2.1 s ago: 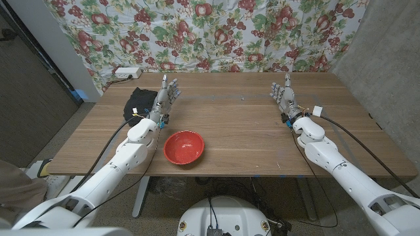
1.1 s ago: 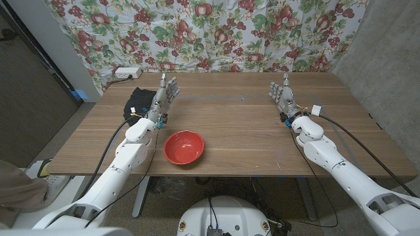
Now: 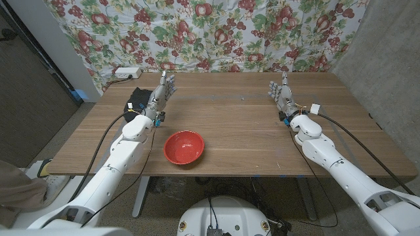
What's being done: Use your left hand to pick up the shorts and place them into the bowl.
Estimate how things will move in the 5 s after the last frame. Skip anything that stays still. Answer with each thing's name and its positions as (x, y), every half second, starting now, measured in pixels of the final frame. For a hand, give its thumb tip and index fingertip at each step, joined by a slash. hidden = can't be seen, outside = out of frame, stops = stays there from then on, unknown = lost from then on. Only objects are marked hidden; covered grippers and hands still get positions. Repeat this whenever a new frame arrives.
left robot hand: (165, 71)/(173, 75) (165, 71)/(172, 75) (166, 71)/(171, 75) (168, 71)/(172, 75) (170, 71)/(172, 75) (172, 70)/(169, 74) (172, 71)/(167, 73) (171, 72)/(166, 73) (171, 73)/(166, 73) (171, 76)/(167, 75) (173, 78)/(167, 76)

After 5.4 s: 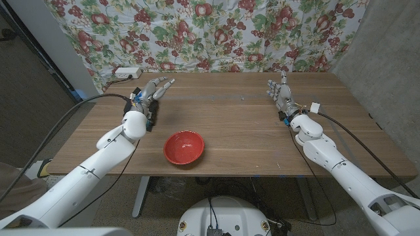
left robot hand: (174, 80)/(167, 78) (175, 81)/(167, 78) (175, 83)/(168, 78) (177, 85)/(169, 79) (178, 86)/(169, 79) (177, 88)/(167, 79) (173, 90)/(163, 81) (171, 91)/(163, 81) (169, 92)/(159, 82) (166, 93)/(156, 83) (163, 94)/(154, 84)

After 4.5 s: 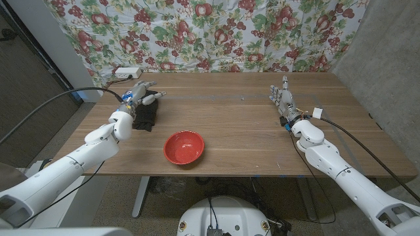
left robot hand: (166, 93)/(156, 83) (163, 94)/(154, 84) (161, 94)/(151, 84) (158, 94)/(148, 85) (159, 95)/(149, 86) (159, 95)/(148, 86) (158, 95)/(147, 86) (156, 97)/(145, 88) (156, 99)/(145, 90) (155, 101)/(145, 92) (155, 103)/(144, 95)

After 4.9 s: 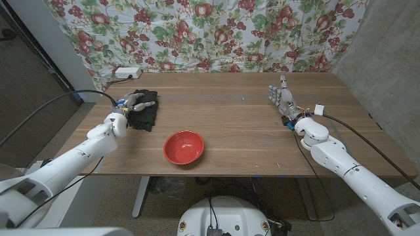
left robot hand: (155, 103)/(144, 94) (156, 105)/(145, 96) (158, 107)/(146, 98) (158, 109)/(146, 100) (158, 110)/(146, 101) (157, 110)/(146, 101) (153, 111)/(146, 102) (148, 113)/(147, 103) (145, 115)/(147, 104) stops

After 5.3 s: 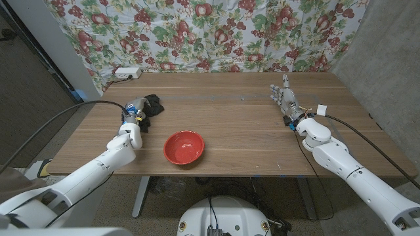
black shorts: (147, 111) (149, 107) (152, 101) (155, 94) (159, 91) (163, 90) (168, 88) (173, 87) (176, 87) (178, 87) (179, 89)
left robot hand: (145, 115)/(150, 105) (147, 110)/(152, 98) (150, 103)/(156, 91) (153, 96)/(160, 84) (157, 93)/(164, 83) (161, 92)/(169, 82) (166, 90)/(174, 81) (170, 90)/(179, 80) (172, 90)/(182, 79) (174, 90)/(184, 80) (175, 93)/(186, 83)

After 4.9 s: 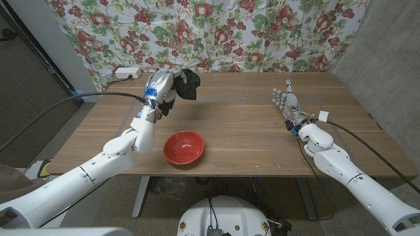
black shorts: (179, 88) (180, 92) (184, 94) (186, 97) (186, 101) (186, 103) (187, 107) (188, 110) (189, 113) (190, 118) (188, 123)
left robot hand: (175, 92)/(186, 83) (176, 95)/(187, 86) (180, 97)/(191, 89) (182, 99)/(194, 91) (182, 104)/(194, 96) (182, 107)/(194, 98) (183, 110)/(195, 103) (183, 113)/(196, 106) (184, 116)/(197, 110) (184, 121)/(198, 115) (182, 125)/(195, 121)

